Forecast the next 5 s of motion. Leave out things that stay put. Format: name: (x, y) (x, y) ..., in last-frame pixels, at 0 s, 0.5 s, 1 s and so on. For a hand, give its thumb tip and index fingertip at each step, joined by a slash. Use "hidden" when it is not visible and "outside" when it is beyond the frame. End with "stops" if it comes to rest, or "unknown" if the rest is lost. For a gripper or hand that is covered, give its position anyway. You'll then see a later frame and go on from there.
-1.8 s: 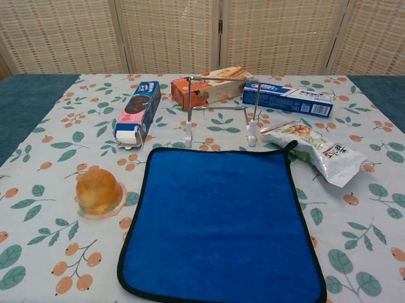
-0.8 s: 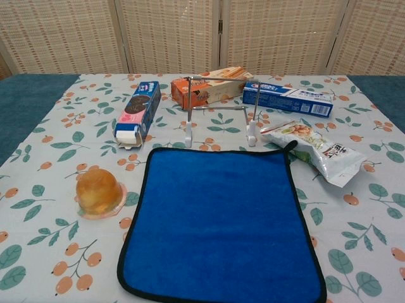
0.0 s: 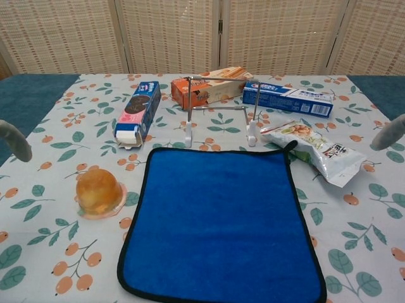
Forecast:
left robot hand: (0, 203)/(27, 158) (11, 246)/(61, 208) (59, 271)/(103, 242) (90, 278)/(129, 253) (102, 285)/(137, 259) (115, 285)/(145, 263) (125, 279)/(141, 268) (127, 273)/(133, 267) (125, 272)/(130, 265) stops
right robot hand: (404, 203)/(375, 147) (392, 246)/(328, 188) (374, 236)/(321, 192) (366, 248)/(314, 207) (369, 254)/(316, 213) (371, 253)/(318, 211) (370, 250)/(319, 209) (359, 261)/(308, 225) (343, 290)/(291, 262) (333, 302)/(282, 274) (322, 302)/(276, 274)

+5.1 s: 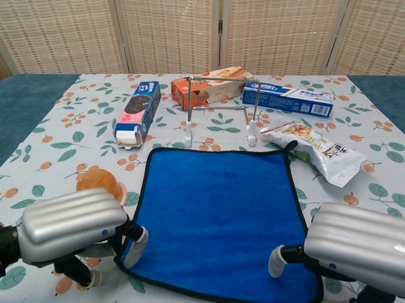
blue and grey towel: (221, 224) (220, 222) (219, 217) (217, 203) (222, 167) (230, 125) (238, 98) (243, 84) (237, 80) (222, 78) (217, 87)
left robot hand: (121, 271)/(128, 265) (121, 270)/(127, 264) (118, 265)/(125, 259) (118, 232)/(123, 225) (137, 144)/(141, 138) (168, 79)/(171, 72) (191, 37)/(193, 29) (195, 20)/(197, 12) (178, 14)/(179, 6) (158, 14)/(159, 6) (152, 29)/(154, 21)
right robot hand: (319, 302)/(275, 275) (302, 287)/(276, 269) (292, 264)/(282, 258) (285, 239)/(276, 232) (301, 141)/(292, 134) (302, 64)/(295, 57) (306, 17)/(300, 10) (307, 3)/(301, 1) (290, 1)/(284, 0) (271, 7)/(265, 3) (259, 25)/(254, 19)

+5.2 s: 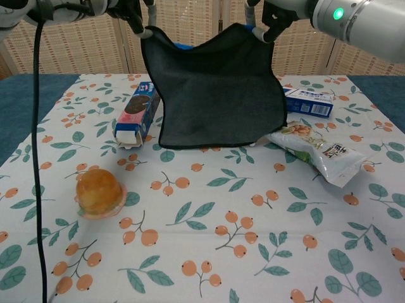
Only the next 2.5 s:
blue and grey towel: (216, 90) (216, 89) (220, 93) (225, 103) stops
left robot hand: (150, 33)/(152, 26) (153, 42)/(155, 34) (150, 49)/(154, 28) (142, 59)/(148, 14) (90, 66)/(96, 24) (8, 89)/(18, 37)
right robot hand: (254, 30)/(250, 25) (260, 37)/(256, 32) (273, 45)/(267, 22) (290, 57)/(278, 1) (323, 30)/(313, 18) outside

